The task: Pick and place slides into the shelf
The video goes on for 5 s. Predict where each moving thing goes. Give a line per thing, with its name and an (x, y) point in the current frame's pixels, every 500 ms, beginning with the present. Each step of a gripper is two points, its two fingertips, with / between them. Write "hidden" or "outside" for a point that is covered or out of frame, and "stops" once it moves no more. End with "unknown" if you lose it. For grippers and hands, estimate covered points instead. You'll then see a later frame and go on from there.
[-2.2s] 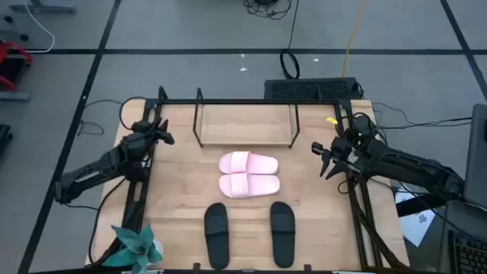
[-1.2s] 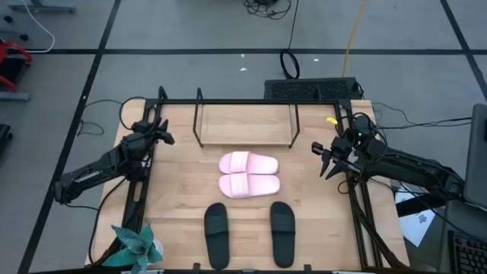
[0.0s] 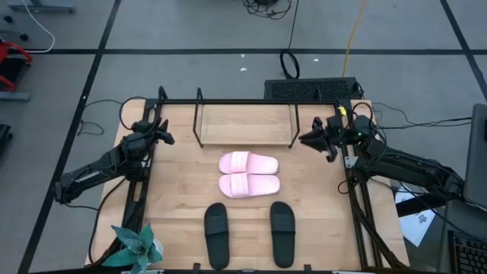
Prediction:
robot's left gripper: (163, 118)/(169, 120) (163, 118)/(169, 120) (163, 118)/(169, 120) (160, 116)/(166, 117) (164, 115)/(164, 121) (154, 120)/(150, 127) (155, 119)/(151, 125) (139, 109)/(136, 116) (160, 106)/(158, 111) (197, 130)/(196, 133) (209, 180)/(210, 183)
robot's right gripper: (300, 140)/(298, 137) (309, 104)/(308, 104) (308, 105)/(307, 105) (306, 107)/(306, 107) (327, 108)/(325, 105) (331, 105)/(330, 101) (321, 110)/(321, 106) (300, 111)/(300, 105) (299, 110)/(299, 104) (293, 106)/(293, 101) (291, 101)/(293, 96)

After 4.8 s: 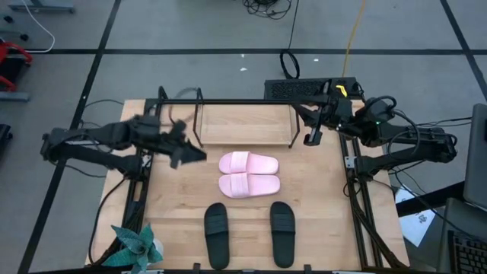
robot's left gripper: (208, 159)/(208, 162) (211, 195)/(214, 197) (216, 201)/(220, 203) (217, 200)/(221, 201) (217, 196)/(221, 198) (218, 195)/(222, 195) (218, 192)/(222, 193) (218, 193)/(222, 194) stops
robot's right gripper: (291, 102)/(293, 97) (291, 101)/(293, 96) (288, 106)/(289, 101) (279, 130)/(280, 125) (260, 168)/(260, 164) (258, 187)/(257, 183) (257, 190)/(255, 187) (250, 187)/(248, 186) stops

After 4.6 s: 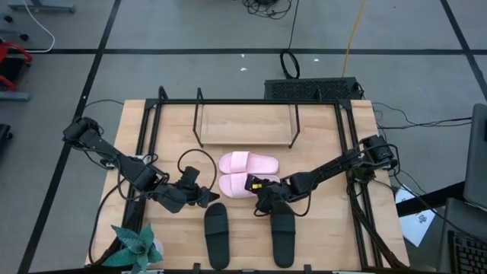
pink slide sandal: (249, 185) (248, 185) (247, 186) (246, 185) (247, 177) (249, 163) (251, 149) (256, 127) (254, 100) (246, 103) (246, 106)
robot's left gripper: (216, 196)/(220, 197) (216, 196)/(220, 197) (216, 195)/(220, 197) (216, 195)/(220, 197) (216, 193)/(220, 195) (217, 190)/(221, 191) (217, 190)/(222, 192) (218, 190)/(222, 192) (219, 189)/(223, 190) (219, 186)/(223, 187) (226, 166)/(229, 167)
robot's right gripper: (249, 187)/(246, 185) (248, 186)/(245, 185) (243, 183)/(241, 182) (242, 184)/(240, 182) (238, 178)/(238, 177) (237, 174)/(237, 174) (247, 145)/(247, 145) (257, 120)/(257, 120) (259, 93)/(259, 93) (255, 93)/(255, 93) (255, 97)/(255, 97)

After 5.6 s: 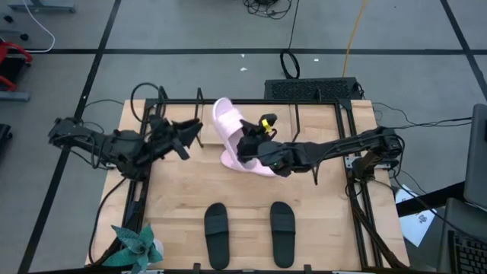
pink slide sandal: (234, 133) (233, 141) (232, 148) stops
robot's left gripper: (200, 119)/(204, 123) (210, 125)/(211, 129) (209, 122)/(213, 126) (214, 125)/(218, 126) (213, 131)/(217, 132) (213, 133)/(218, 134) (210, 134)/(215, 135) (212, 135)/(217, 136) (217, 140)/(220, 140) stops
robot's right gripper: (240, 121)/(240, 121) (233, 133)/(233, 133) (234, 137)/(234, 137) (234, 138)/(234, 138) (231, 141)/(231, 141) (230, 137)/(230, 137) stops

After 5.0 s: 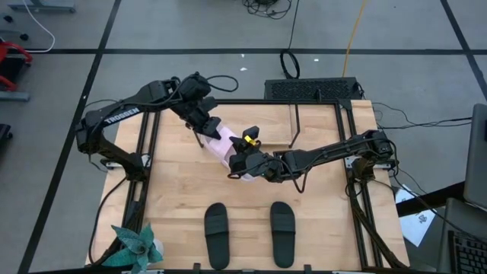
pink slide sandal: (229, 150) (229, 145) (227, 136) (219, 115) (223, 94) (233, 72) (235, 83) (236, 103) (234, 115) (229, 115) (227, 116)
robot's left gripper: (221, 140)/(221, 140) (221, 134)/(221, 134) (217, 119)/(217, 119) (210, 104)/(210, 104) (214, 85)/(214, 85) (221, 58)/(221, 58) (229, 65)/(229, 65) (239, 85)/(239, 85) (227, 104)/(227, 104) (225, 103)/(225, 103) (221, 110)/(221, 110)
robot's right gripper: (230, 137)/(230, 137) (232, 134)/(232, 134) (235, 130)/(235, 129) (246, 122)/(246, 122) (246, 122)/(246, 122) (255, 118)/(255, 117) (287, 90)/(288, 90) (318, 70)/(319, 69) (319, 70)/(320, 69) (306, 72)/(306, 72) (293, 77)/(293, 76)

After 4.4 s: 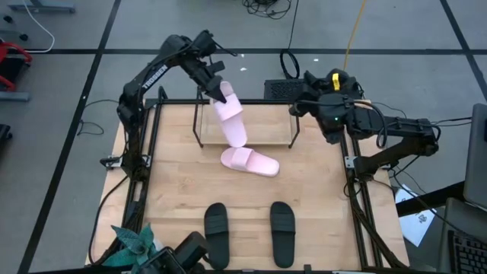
pink slide sandal: (229, 114) (227, 116) (225, 118) (224, 119) (225, 119) (228, 119) (230, 120) (231, 120) (242, 128) (237, 122) (221, 122)
robot's left gripper: (226, 103)/(226, 103) (221, 109)/(221, 109) (220, 107)/(220, 107) (221, 107)/(221, 107) (222, 107)/(222, 107) (223, 105)/(223, 105) (225, 104)/(225, 104) (227, 105)/(227, 105) (219, 91)/(219, 90) (200, 52)/(201, 52) (199, 51)/(200, 51)
robot's right gripper: (305, 73)/(306, 72) (299, 74)/(299, 73) (266, 98)/(266, 97) (240, 111)/(240, 110) (228, 129)/(229, 122) (235, 124)/(236, 116) (238, 113)/(239, 105) (236, 112)/(236, 111) (241, 113)/(241, 112) (241, 107)/(241, 107) (228, 108)/(229, 108)

